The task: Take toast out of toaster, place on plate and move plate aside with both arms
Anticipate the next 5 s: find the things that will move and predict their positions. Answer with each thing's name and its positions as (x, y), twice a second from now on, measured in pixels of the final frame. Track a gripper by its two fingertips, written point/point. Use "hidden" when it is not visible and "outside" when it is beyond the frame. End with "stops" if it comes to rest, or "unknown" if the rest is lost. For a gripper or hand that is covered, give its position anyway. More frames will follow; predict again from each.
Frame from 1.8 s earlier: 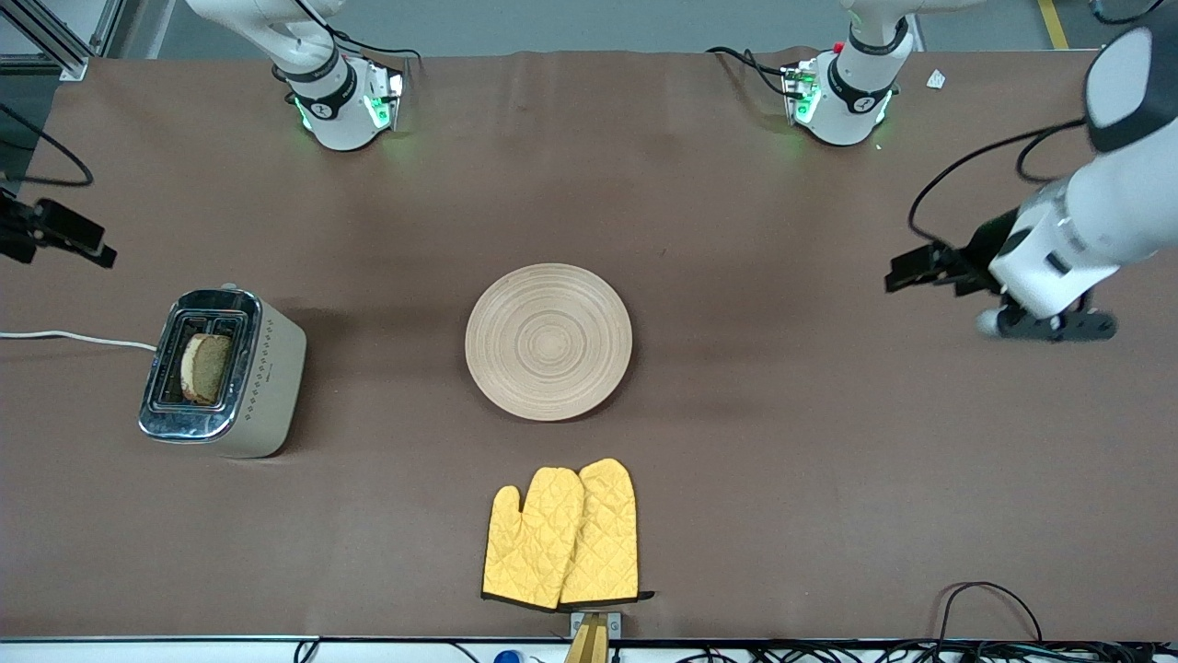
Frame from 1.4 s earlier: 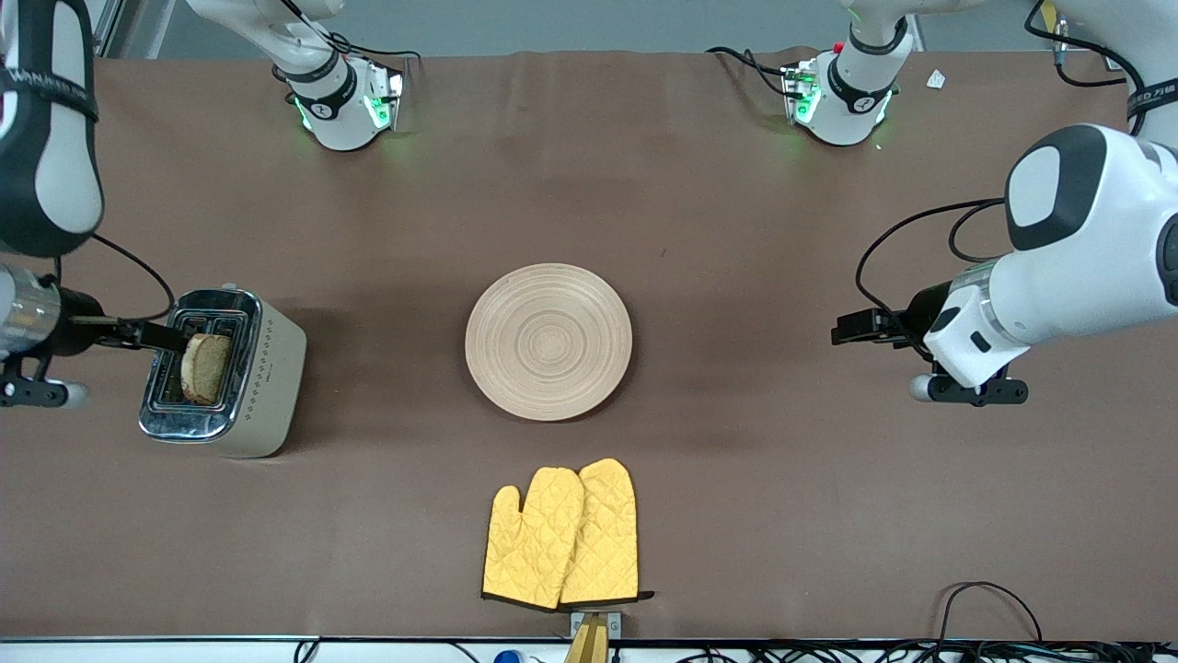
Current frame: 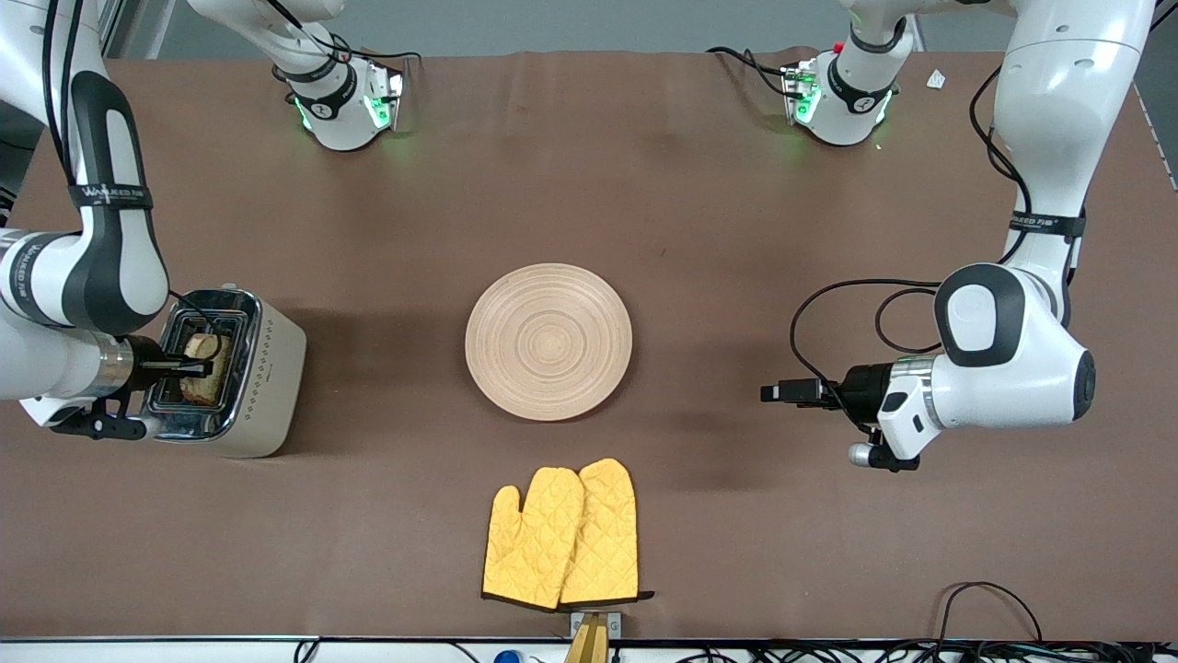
slice of toast: (206, 368) (208, 344) (301, 334) (446, 336) (535, 340) (538, 342) (523, 344) (521, 344) (521, 344) (522, 346) (576, 361)
round wooden plate: (548, 341) (548, 341) (548, 341) (548, 341) (548, 341) (548, 341) (548, 341) (548, 341) (548, 341) (548, 343) (602, 357)
robot's left gripper: (763, 395)/(796, 401) (745, 399)/(768, 408) (721, 402)/(735, 414) (717, 392)/(728, 402) (712, 383)/(721, 393) (663, 364)/(673, 375) (631, 360)/(642, 369) (624, 357)/(635, 365) (619, 347)/(628, 353) (618, 345)/(620, 346) (632, 364)/(634, 366)
robot's right gripper: (195, 366)/(206, 367) (180, 348)/(186, 348) (271, 314)/(277, 313) (455, 328)/(460, 328) (530, 335)/(533, 336) (525, 335)/(542, 339) (434, 362)/(482, 371) (292, 371)/(345, 381) (141, 337)/(201, 347) (67, 278)/(133, 287) (48, 241)/(122, 245)

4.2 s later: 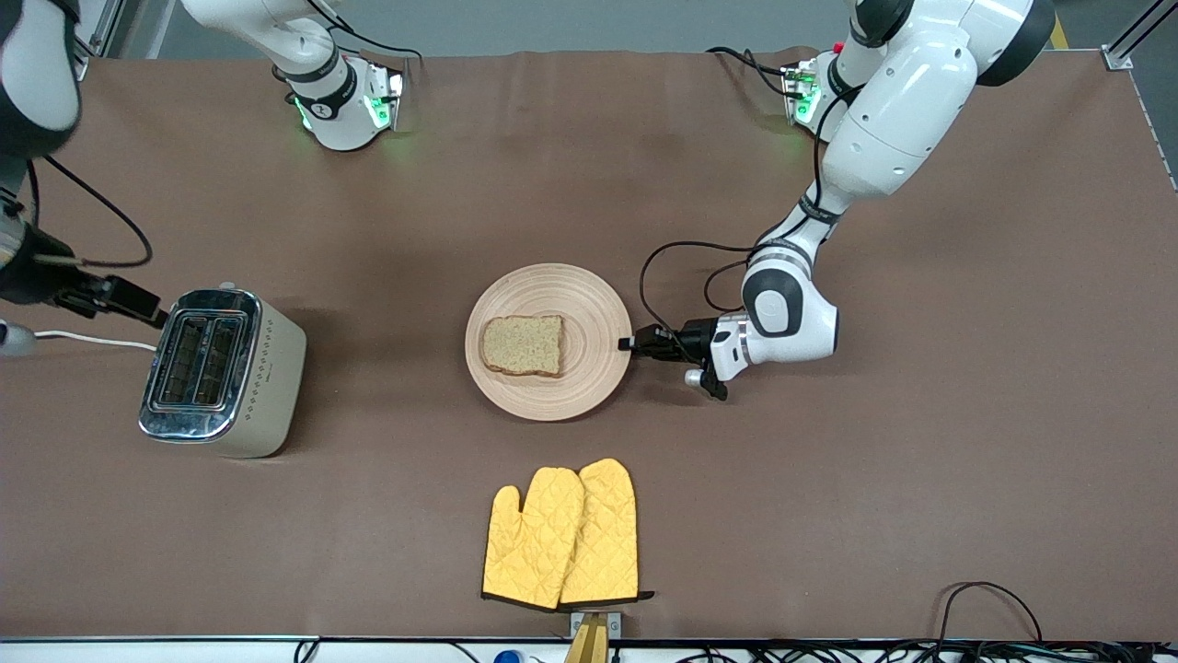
slice of toast: (521, 344) (527, 349) (622, 373) (717, 396) (798, 413) (824, 413) stops
round wooden plate: (548, 341) (553, 345) (650, 368) (746, 391) (829, 407) (853, 407) stops
robot's left gripper: (618, 345)/(624, 349) (619, 348)/(621, 349) (667, 385)/(669, 386) (811, 397)/(812, 399) (909, 399)/(910, 400) (926, 396)/(927, 397) (961, 409)/(974, 417) (996, 408)/(1036, 420) (973, 347)/(1035, 352) (984, 308)/(1061, 310) (991, 244)/(1071, 242)
robot's right gripper: (95, 310)/(159, 321) (62, 248)/(131, 255) (28, 241)/(107, 240) (34, 233)/(109, 238) (13, 228)/(92, 233) (28, 222)/(107, 224) stops

